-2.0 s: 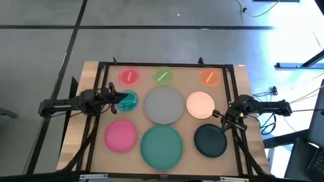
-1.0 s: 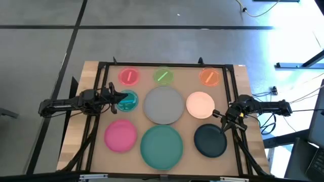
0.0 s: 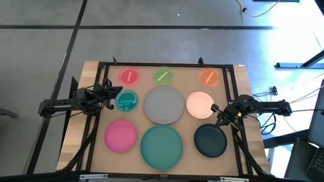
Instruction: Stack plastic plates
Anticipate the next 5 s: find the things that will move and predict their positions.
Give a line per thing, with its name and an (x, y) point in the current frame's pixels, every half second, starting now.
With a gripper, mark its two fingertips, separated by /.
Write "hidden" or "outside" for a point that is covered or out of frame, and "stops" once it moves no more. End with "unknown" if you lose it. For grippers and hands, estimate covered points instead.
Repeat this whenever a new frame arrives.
large teal plate: (161, 147) (161, 147) (161, 147) (161, 147) (161, 147) (161, 147) (161, 147) (161, 147) (163, 148) (168, 150) (170, 148)
robot's left gripper: (122, 87)/(122, 87) (124, 91)/(124, 91) (128, 91)/(128, 91) stops
robot's right gripper: (214, 127)/(214, 127) (203, 105)/(203, 105) (196, 106)/(196, 106) (185, 109)/(185, 109) (174, 117)/(174, 117) (168, 117)/(168, 116) (174, 132)/(175, 125) (174, 135)/(175, 130) (173, 133)/(175, 128) (173, 133)/(173, 131) (172, 127)/(172, 127)

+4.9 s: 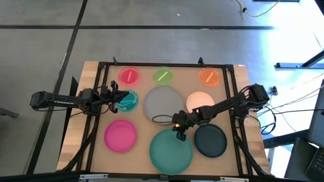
large teal plate: (171, 152) (165, 129) (161, 109) (163, 107) stops
robot's right gripper: (173, 130)/(173, 130) (170, 109)/(170, 109) (169, 92)/(170, 92) (172, 91)/(172, 91) (173, 92)/(175, 90) (182, 99)/(183, 96) (192, 122)/(192, 117) (207, 126)/(208, 122) (212, 127)/(213, 123) (211, 128)/(212, 126) (207, 129)/(207, 129)

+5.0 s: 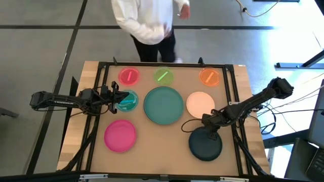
dark navy plate: (206, 144) (189, 138) (175, 121) (166, 107) stops
robot's left gripper: (129, 94)/(129, 94) (129, 94)/(129, 94) (129, 93)/(129, 93) (129, 93)/(129, 93) (129, 93)/(129, 93) (129, 93)/(129, 93) (129, 93)/(129, 93) (129, 94)/(129, 94) (134, 103)/(134, 103) (145, 113)/(145, 113) (146, 109)/(146, 114)
robot's right gripper: (207, 129)/(207, 129) (193, 123)/(193, 123) (182, 107)/(182, 107) (175, 96)/(175, 96) (173, 96)/(173, 96) (173, 96)/(174, 96) (173, 96)/(175, 95) (171, 100)/(172, 97) (171, 123)/(171, 120) (170, 130)/(169, 126) (169, 131)/(168, 128)

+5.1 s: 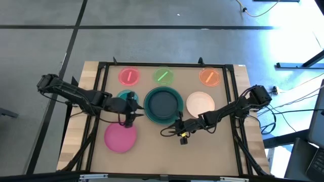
magenta plate: (120, 135) (120, 135) (120, 135) (120, 136) (127, 140) (140, 134) (157, 112) (163, 105) stops
robot's left gripper: (143, 109)/(143, 115) (132, 115)/(132, 120) (126, 119)/(126, 124) (126, 122)/(126, 124) (128, 124)/(128, 124) (139, 118)/(139, 119) (149, 98)/(150, 98) (154, 92)/(154, 92) (154, 92)/(154, 93) (154, 94)/(156, 97) (153, 99)/(154, 102)
robot's right gripper: (169, 131)/(168, 128) (169, 132)/(168, 128) (169, 132)/(168, 128) (169, 132)/(168, 128) (170, 132)/(170, 128) (179, 128)/(179, 124) (182, 126)/(182, 122) (182, 125)/(182, 121) (182, 124)/(182, 120) (182, 124)/(182, 120) (189, 121)/(189, 117)

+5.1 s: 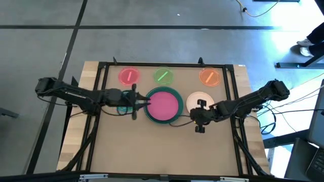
small pale pink plate: (200, 105) (200, 105) (201, 104) (200, 101) (195, 96) (181, 97) (173, 100) (167, 103) (165, 104) stops
robot's left gripper: (150, 100)/(150, 104) (142, 99)/(142, 102) stops
robot's right gripper: (192, 119)/(192, 115) (195, 116)/(196, 113) (195, 117)/(196, 114) (197, 114)/(197, 114) (194, 109)/(194, 108) (180, 109)/(181, 109) (167, 116)/(167, 116) (166, 117)/(166, 117) (166, 117)/(166, 116) (165, 118)/(165, 113) (165, 122)/(165, 117)

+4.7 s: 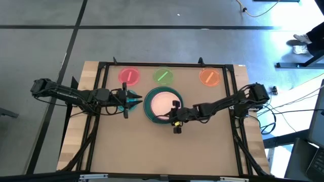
robot's right gripper: (165, 120)/(165, 115) (164, 121)/(165, 117) (164, 118)/(165, 113) (163, 118)/(164, 113) (166, 114)/(167, 109) (188, 94)/(189, 90) (198, 85)/(201, 82) (202, 83)/(205, 80) (201, 83)/(204, 81) (201, 83)/(202, 81) (200, 82)/(200, 82)

